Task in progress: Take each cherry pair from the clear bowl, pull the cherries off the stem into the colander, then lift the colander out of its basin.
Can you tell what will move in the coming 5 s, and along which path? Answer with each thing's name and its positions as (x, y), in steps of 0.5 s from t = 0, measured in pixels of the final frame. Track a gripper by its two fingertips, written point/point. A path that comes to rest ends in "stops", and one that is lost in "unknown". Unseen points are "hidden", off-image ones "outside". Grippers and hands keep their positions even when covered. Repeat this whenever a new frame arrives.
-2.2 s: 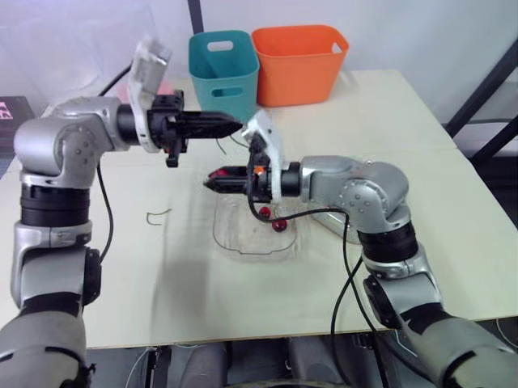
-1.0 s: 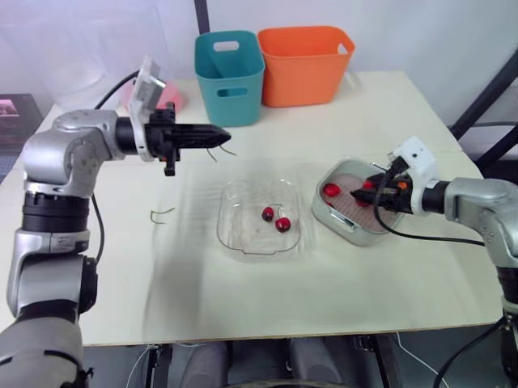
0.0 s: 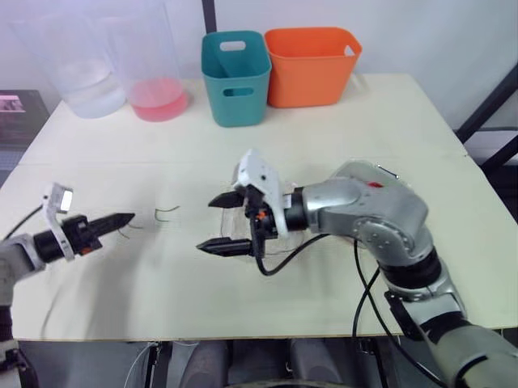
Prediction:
red cherry: hidden hidden (263, 214) (266, 214) (265, 214) (265, 213) (265, 213) (253, 217) (228, 221) stops
red cherry: hidden hidden (278, 225) (281, 225) (280, 225) (280, 225) (280, 225) (272, 225) (246, 225) stops
green forked cherry stem: hidden hidden (273, 209) hidden hidden hidden hidden hidden hidden hidden (237, 206)
clear plastic bowl: (263, 219) (259, 220) (255, 220) (257, 220) (257, 220) (258, 220) (260, 218) (254, 221) (250, 224) stops
left gripper: (135, 213)/(134, 216) (129, 205)/(142, 210) (172, 175)/(184, 196) (199, 190)/(206, 219) (208, 204)/(213, 235) (213, 203)/(218, 234) (217, 201)/(224, 232) (218, 200)/(226, 229) (215, 200)/(222, 230) (201, 207)/(207, 237) (192, 208)/(197, 238)
right gripper: (207, 205)/(195, 247) (225, 197)/(213, 236) (292, 175)/(278, 206) (275, 198)/(271, 217) (270, 209)/(268, 224) (265, 210)/(262, 225) (262, 211)/(261, 225) (254, 211)/(250, 224) (241, 216)/(236, 232) (242, 216)/(239, 235) (245, 213)/(243, 232)

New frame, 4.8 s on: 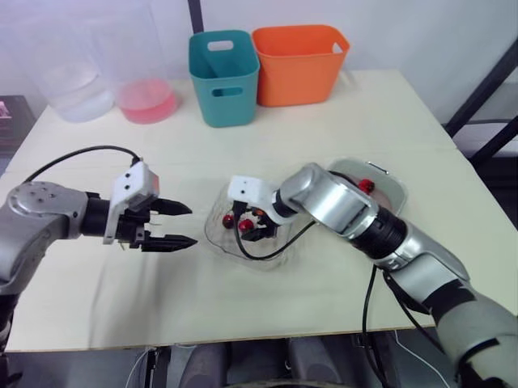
red cherry: (228, 221) (232, 213) (234, 199) (228, 161) (221, 124) (219, 121) (211, 129) (210, 136) (212, 143) stops
red cherry: (246, 226) (251, 216) (253, 200) (249, 160) (245, 120) (244, 119) (238, 124) (238, 130) (240, 135) (241, 138) (241, 140)
green forked cherry stem: (236, 210) (239, 200) (240, 184) (232, 145) (224, 107) (222, 104) (214, 112) (212, 120) (215, 127) stops
left gripper: (193, 212)/(197, 242) (191, 203)/(197, 233) (193, 185)/(200, 214) (214, 130)/(221, 154) (235, 75)/(241, 93) (240, 88)/(240, 91) (233, 97)/(233, 101) (233, 107)/(232, 110) (237, 116)/(236, 119) stops
right gripper: (243, 217)/(240, 237) (248, 208)/(247, 224) (252, 192)/(251, 206) (248, 151)/(249, 168) (244, 110)/(247, 130) (242, 110)/(246, 129) (262, 109)/(251, 143) (260, 115)/(245, 147) (244, 126)/(232, 144) (241, 129)/(227, 154) (240, 130)/(225, 159)

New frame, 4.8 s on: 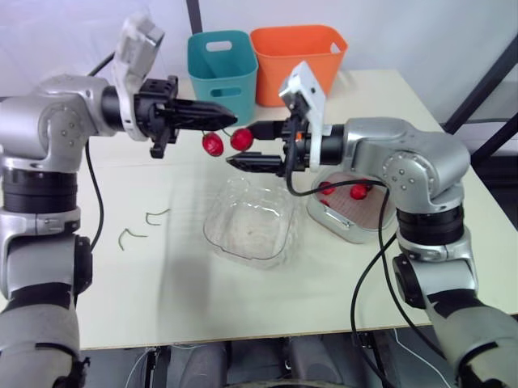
red cherry: (213, 145) (211, 146) (211, 146) (211, 146) (211, 147) (212, 147) (212, 147) (212, 157) (211, 158) (221, 155) (224, 158)
red cherry: (241, 139) (240, 142) (240, 138) (240, 141) (245, 152) (250, 163) (255, 175) (347, 169) (339, 198) stops
green forked cherry stem: (215, 129) (214, 131) (214, 130) (214, 130) (215, 131) (217, 132) (218, 133) (219, 142) (217, 143) (228, 142) (231, 145)
left gripper: (238, 118)/(237, 120) (236, 120)/(236, 123) (236, 120)/(236, 123) (236, 120)/(236, 123) (237, 121)/(236, 123) (237, 121)/(236, 123) (237, 121)/(236, 124) (236, 133)/(235, 136) (235, 135)/(234, 137) (246, 131)/(245, 134) (248, 135)/(247, 137)
right gripper: (241, 129)/(225, 160) (239, 132)/(225, 158) (238, 136)/(229, 150) (244, 134)/(230, 158) (246, 145)/(234, 165) (248, 157)/(238, 173) (250, 170)/(242, 181) (346, 163)/(334, 174) (357, 165)/(340, 185) (244, 157)/(229, 179) (227, 150)/(203, 174)

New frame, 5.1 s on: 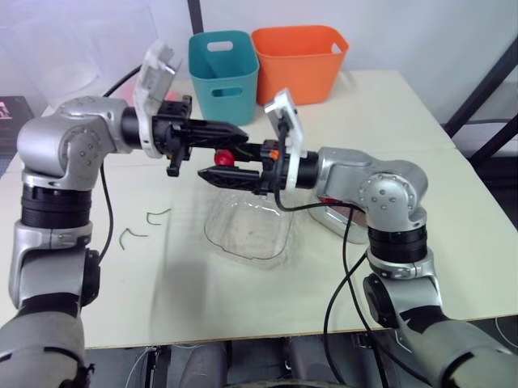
red cherry: (224, 159) (223, 159) (236, 176) (262, 189) (297, 201) (333, 212) (350, 214) hidden hidden (341, 214) (346, 215)
red cherry: hidden hidden hidden hidden hidden (362, 195) hidden (372, 196) (369, 195) (364, 194) (369, 196)
green forked cherry stem: (231, 146) (231, 146) (232, 144) (223, 142) (208, 141) (193, 140) (153, 208) (148, 227) stops
left gripper: (248, 136)/(248, 138) (249, 136)/(248, 138) (248, 131)/(247, 134) (237, 129)/(236, 131) (221, 127)/(220, 130) (204, 126)/(203, 129) (167, 194)/(166, 196) (120, 188)/(137, 192) (129, 166)/(147, 183) (151, 145)/(165, 179) (229, 177)/(231, 222)
right gripper: (224, 148)/(197, 172) (213, 155)/(205, 163) (227, 173)/(220, 182) (249, 170)/(241, 184) (276, 152)/(265, 175) (303, 134)/(290, 166) (238, 175)/(231, 218) (239, 172)/(233, 214) (320, 155)/(306, 189) (414, 138)/(390, 162) (352, 193)/(341, 222)

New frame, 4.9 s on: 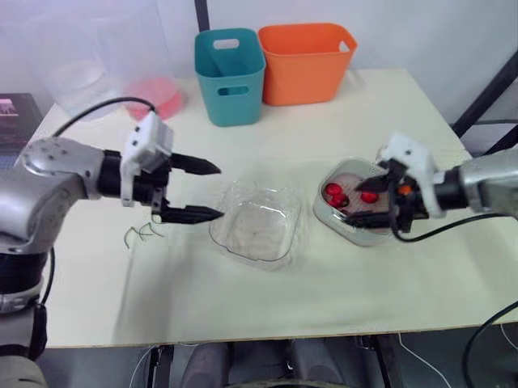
red cherry: (372, 187) hidden hidden hidden hidden (377, 153) (380, 150) (387, 138) (315, 109) (279, 139) (280, 150)
red cherry: (346, 215) (346, 214) (343, 212) hidden hidden (361, 182) (363, 182) hidden hidden hidden hidden
red cherry: (342, 200) (340, 200) (339, 199) (344, 196) (350, 182) (356, 168) (358, 167) (363, 154) (297, 126) (268, 157) (270, 168)
red cherry: (333, 190) (331, 189) (329, 190) (332, 188) (336, 176) (341, 162) (342, 162) (348, 149) (284, 120) (256, 156) (258, 167)
red cherry: (369, 196) hidden hidden hidden hidden (377, 162) (380, 161) (386, 149) (317, 119) (283, 147) (284, 157)
grey-green colander: (362, 201) (361, 200) (360, 199) (361, 195) (366, 176) (371, 160) (373, 159) (379, 148) (311, 115) (278, 146) (278, 158)
left gripper: (222, 171)/(225, 214) (251, 192)/(248, 243) (253, 188)/(253, 238) (252, 188)/(251, 237) (244, 186)/(245, 232) (236, 182)/(238, 226) (231, 175)/(233, 216) (225, 167)/(230, 209) (198, 156)/(210, 193) (189, 157)/(203, 194) (176, 157)/(193, 191)
right gripper: (354, 188)/(342, 221) (347, 208)/(337, 227) (343, 210)/(337, 222) (347, 209)/(340, 220) (355, 196)/(349, 207) (363, 184)/(357, 195) (367, 183)/(360, 195) (372, 171)/(364, 182) (306, 135)/(300, 148) (278, 161)/(273, 173) (299, 165)/(292, 182)

